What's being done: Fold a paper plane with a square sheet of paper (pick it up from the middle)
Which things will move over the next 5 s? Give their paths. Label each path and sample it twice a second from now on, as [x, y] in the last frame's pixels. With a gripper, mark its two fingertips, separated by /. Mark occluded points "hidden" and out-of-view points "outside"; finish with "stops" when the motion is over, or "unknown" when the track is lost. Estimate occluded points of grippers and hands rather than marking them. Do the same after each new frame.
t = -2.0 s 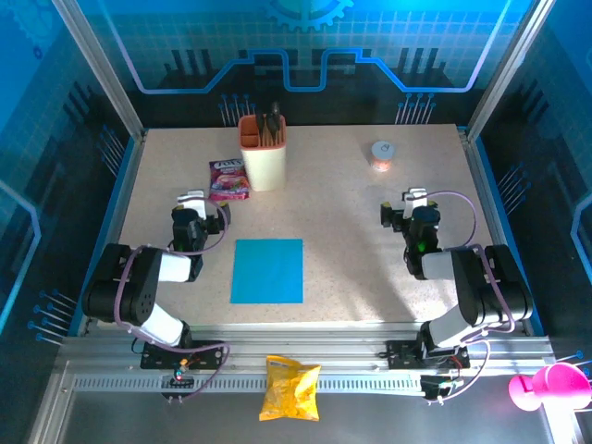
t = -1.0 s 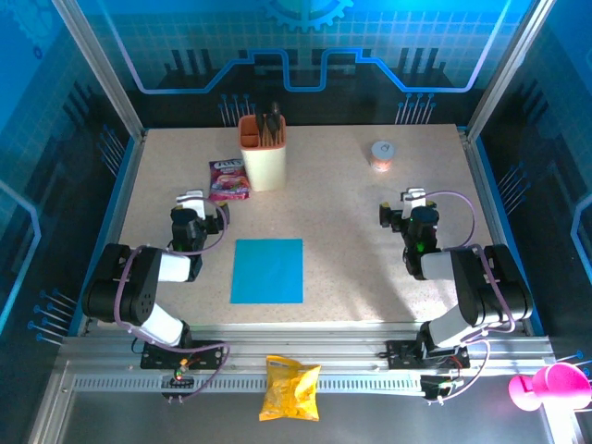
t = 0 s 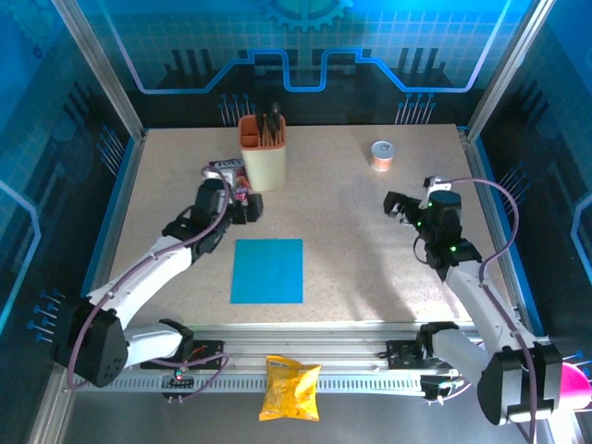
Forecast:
blue square paper: [267, 271] [267, 271] [267, 271] [267, 271] [267, 271] [279, 264] [290, 256] [306, 253] [306, 257] [307, 262] [301, 261]
robot's left gripper: [220, 200]/[254, 198] [240, 251]/[272, 251] [247, 266]/[278, 266] [253, 266]/[282, 266] [254, 267]/[283, 268] [252, 270]/[279, 271] [270, 262]/[283, 262] [310, 249]/[320, 248] [305, 257]/[317, 255] [287, 261]/[306, 259] [275, 256]/[297, 255]
robot's right gripper: [393, 194]/[424, 203] [344, 252]/[374, 249] [347, 259]/[378, 258] [349, 263]/[379, 262] [349, 264]/[379, 263] [349, 263]/[380, 262] [351, 262]/[381, 262] [356, 260]/[388, 261] [352, 261]/[383, 263] [348, 264]/[379, 265] [340, 265]/[369, 266]

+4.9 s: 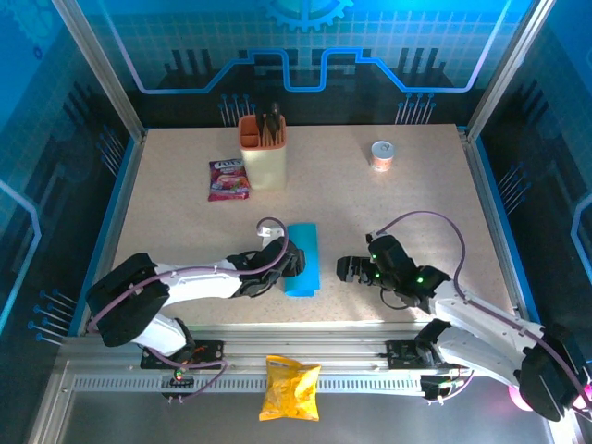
robot's right gripper: [342, 265]/[371, 266] [332, 265]/[357, 267] [328, 264]/[351, 267] [329, 262]/[339, 264] [329, 263]/[334, 264] [332, 260]/[335, 261] [356, 246]/[359, 247] [339, 260]/[342, 261] [320, 265]/[322, 266] [316, 264]/[319, 265] [316, 263]/[318, 264]

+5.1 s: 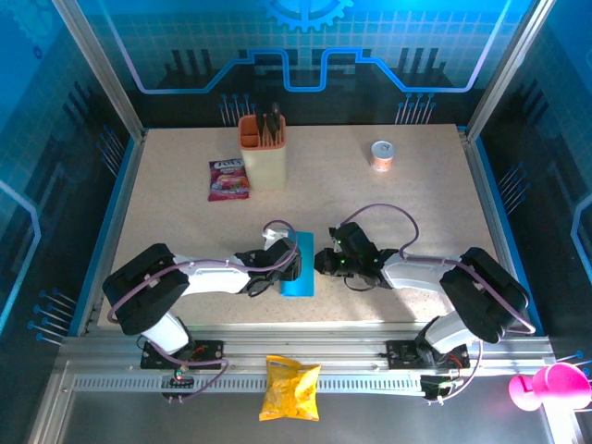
robot's left gripper: [271, 260]/[293, 262] [271, 260]/[293, 262] [271, 260]/[293, 261] [271, 260]/[293, 261] [271, 260]/[293, 262] [271, 260]/[293, 262] [271, 260]/[293, 262] [267, 251]/[290, 251] [288, 254]/[291, 254] [282, 256]/[284, 256] [281, 244]/[285, 244]
robot's right gripper: [315, 263]/[318, 263] [312, 264]/[315, 264] [304, 266]/[306, 266] [304, 268]/[306, 269] [317, 250]/[320, 251] [319, 258]/[321, 258] [306, 265]/[308, 265] [306, 266]/[307, 266] [303, 264]/[303, 265] stops

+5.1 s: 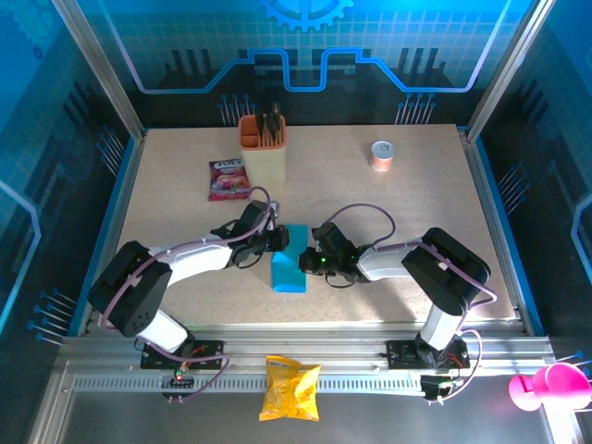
robot's left gripper: [283, 237]/[286, 237] [278, 244]/[280, 244] [281, 227]/[283, 227] [277, 231]/[278, 231] [281, 259]/[284, 259] [272, 280]/[274, 280] [274, 274]/[276, 274] [276, 282]/[279, 282] [284, 236]/[287, 236] [280, 243]/[283, 243] [277, 243]/[280, 243]

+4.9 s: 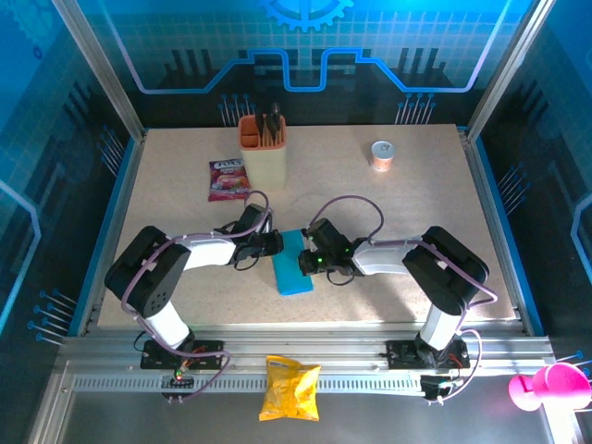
robot's left gripper: [277, 244]/[280, 243] [278, 243]/[280, 243] [278, 244]/[280, 244] [278, 243]/[278, 243] [279, 243]/[279, 243] [281, 243]/[281, 243] [283, 242]/[283, 242] [283, 242]/[283, 242] [285, 240]/[285, 240] [285, 261]/[285, 261] [287, 261]/[287, 261]
robot's right gripper: [303, 264]/[303, 264] [306, 268]/[307, 268] [282, 272]/[283, 272] [271, 275]/[271, 275] [277, 284]/[277, 284] [277, 294]/[278, 294] [295, 288]/[296, 288] [282, 280]/[282, 280] [287, 284]/[287, 284] stops

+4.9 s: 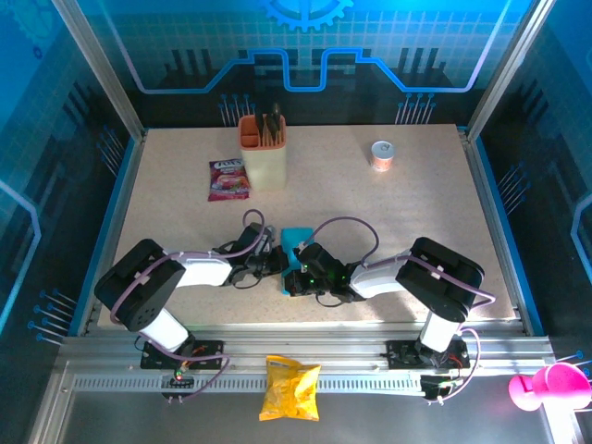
robot's left gripper: [287, 262]/[287, 262] [285, 250]/[285, 250] [285, 244]/[285, 244] [283, 232]/[283, 232] [277, 204]/[278, 204] [278, 213]/[278, 213] [287, 227]/[287, 227] [291, 232]/[291, 232] [293, 240]/[294, 240] stops
robot's right gripper: [287, 284]/[287, 284] [287, 284]/[287, 284] [286, 281]/[286, 281] [285, 280]/[286, 280] [285, 280]/[285, 280] [292, 262]/[292, 262] [300, 257]/[300, 257] [285, 269]/[286, 269] [286, 274]/[287, 274] [285, 279]/[285, 279] [286, 293]/[286, 293]

